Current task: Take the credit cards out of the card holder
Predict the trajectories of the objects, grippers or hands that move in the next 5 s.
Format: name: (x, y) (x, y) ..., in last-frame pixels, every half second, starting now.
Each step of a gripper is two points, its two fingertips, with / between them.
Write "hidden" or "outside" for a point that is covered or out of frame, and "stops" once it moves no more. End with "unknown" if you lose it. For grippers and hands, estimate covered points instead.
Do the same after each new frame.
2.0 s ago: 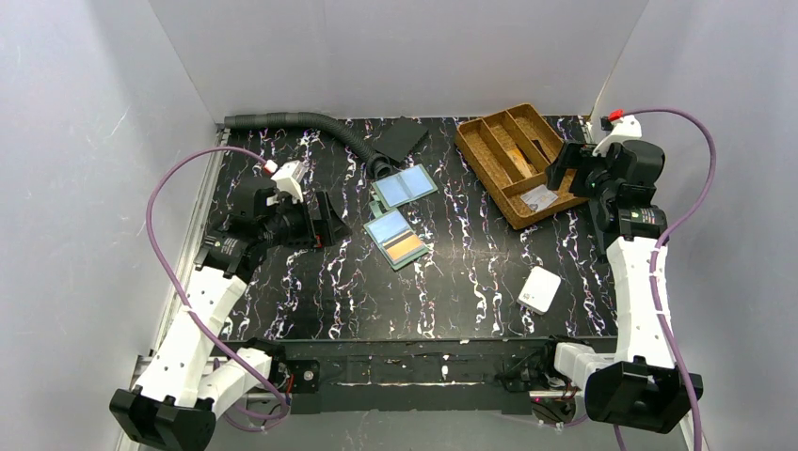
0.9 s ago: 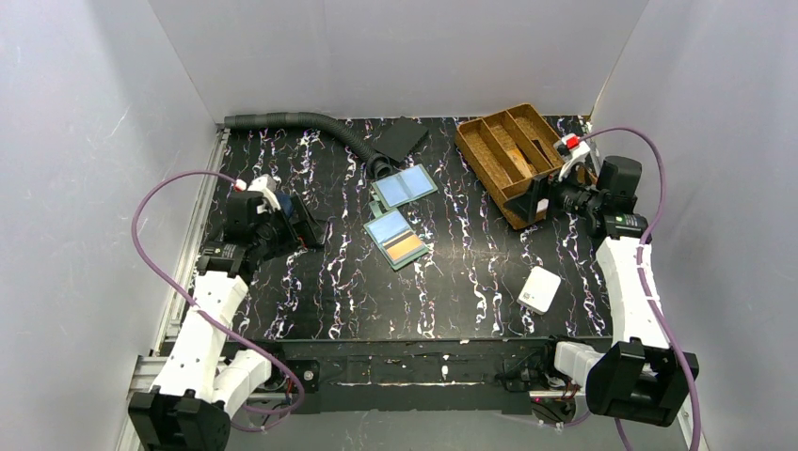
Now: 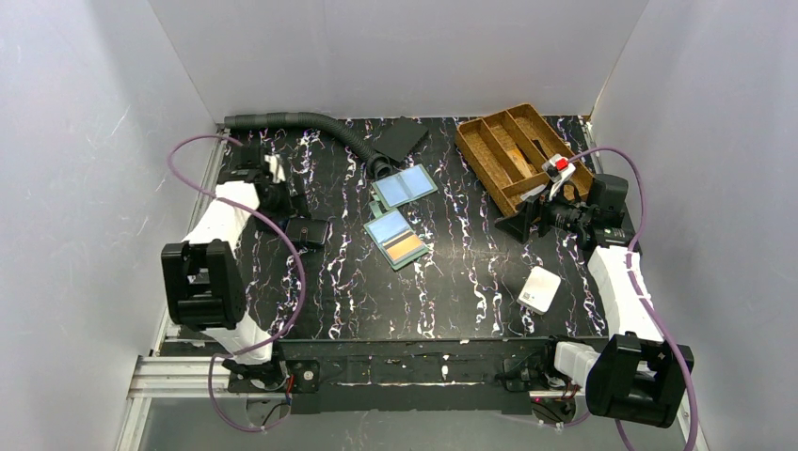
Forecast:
black card holder: (308, 233) (308, 233) (308, 233) (308, 233) (308, 233) (308, 233) (329, 249) (356, 270) (382, 290) (413, 290) (428, 288)
left gripper: (307, 213)/(289, 221) (316, 214)/(299, 219) (319, 216)/(301, 221) (319, 219)/(302, 224) (313, 225)/(297, 236) (307, 225)/(296, 246) (327, 239)/(318, 256) (353, 255)/(346, 268) (379, 271)/(373, 279) (404, 274)/(398, 285) (409, 275)/(400, 291)
right gripper: (495, 224)/(520, 242) (495, 224)/(520, 242) (495, 224)/(520, 242) (495, 224)/(520, 242) (495, 224)/(520, 242) (495, 224)/(520, 242) (492, 229)/(517, 245) (488, 235)/(513, 250) (483, 240)/(509, 254) (471, 258)/(499, 268) (455, 276)/(485, 282)

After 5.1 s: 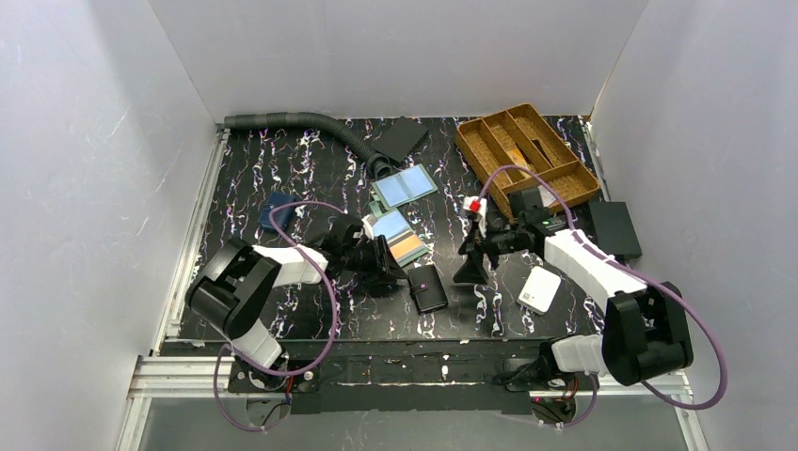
black card holder: (428, 288) (428, 288) (428, 288) (427, 288) (426, 288) (426, 288) (423, 291) (419, 296) (415, 300) stops
left gripper: (408, 275)/(398, 292) (412, 274)/(403, 284) (419, 275)/(411, 285) (432, 280)/(416, 288) (435, 282)/(418, 289) (435, 282)/(418, 289) (429, 285)/(413, 292) (420, 289)/(407, 295) (411, 293)/(401, 299) (401, 293)/(388, 303) (390, 294)/(375, 307)
right gripper: (454, 278)/(484, 283) (440, 268)/(453, 272) (437, 268)/(448, 272) (438, 269)/(449, 273) (440, 269)/(450, 274) (440, 269)/(450, 274) (434, 276)/(445, 280) (426, 284)/(437, 289) (418, 293)/(430, 298) stops

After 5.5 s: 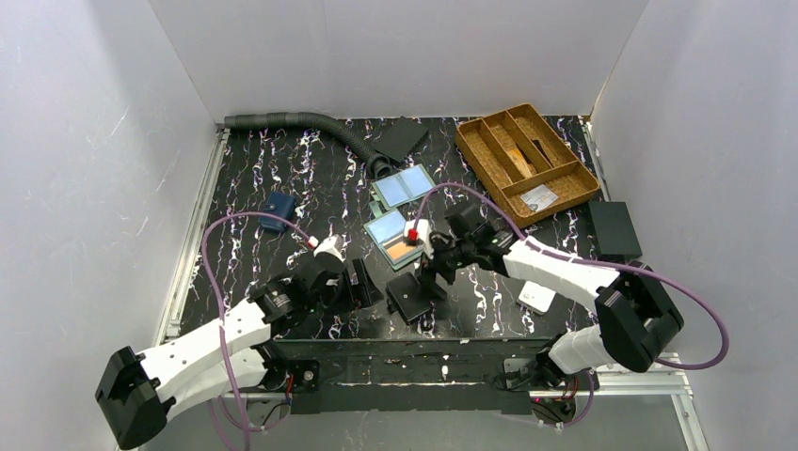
black card holder: (409, 297) (406, 300) (404, 303) (401, 302) (399, 298) (413, 269) (425, 257) (425, 261) (408, 288) (404, 294) (400, 297)
left gripper: (380, 294)/(363, 310) (386, 297)/(372, 313) (389, 307)/(377, 321) (390, 311)/(377, 323) (390, 300)/(380, 310) (399, 274)/(391, 281) (411, 255)/(406, 262) (415, 260)/(409, 267) (383, 306)/(378, 315) stops
right gripper: (420, 288)/(439, 299) (398, 308)/(416, 313) (394, 312)/(410, 317) (394, 310)/(410, 315) (395, 301)/(409, 308) (419, 268)/(429, 277) (449, 252)/(464, 263) (451, 255)/(468, 263) (441, 266)/(456, 272) (427, 279)/(437, 283) (409, 301)/(418, 307)

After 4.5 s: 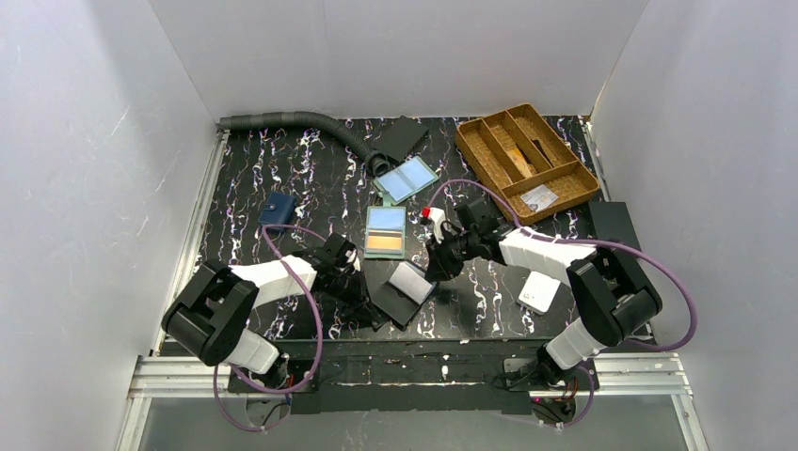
left gripper: (378, 315)/(373, 325) (383, 311)/(375, 321) (382, 302)/(373, 314) (382, 290)/(373, 299) (388, 292)/(379, 298) (396, 296)/(384, 302) stops
right gripper: (429, 277)/(439, 280) (409, 300)/(418, 307) (408, 306)/(418, 311) (409, 302)/(419, 307) (410, 300)/(420, 305) (416, 292)/(424, 296) (420, 283)/(427, 285) stops

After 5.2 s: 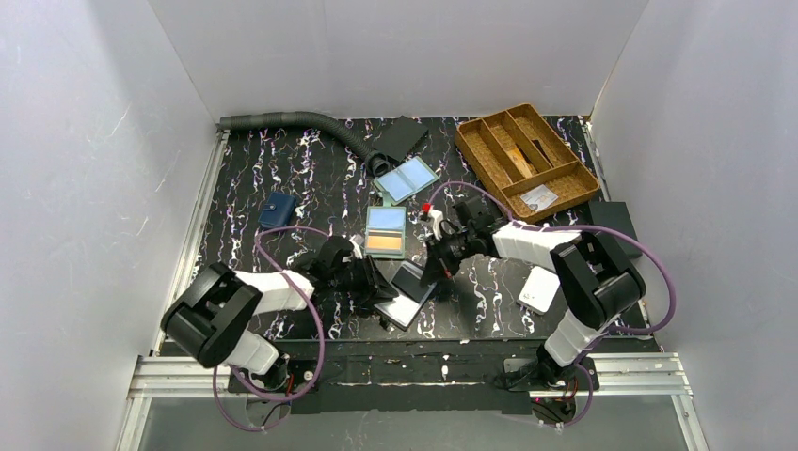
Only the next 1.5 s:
black card holder: (407, 295) (415, 282) stops
dark credit card: (411, 283) (423, 269) stops
left gripper: (399, 293)/(388, 303) (410, 276)/(395, 288) (416, 268)/(397, 281) (416, 268)/(397, 282)
right gripper: (423, 278)/(429, 280) (433, 269)/(437, 272) stops

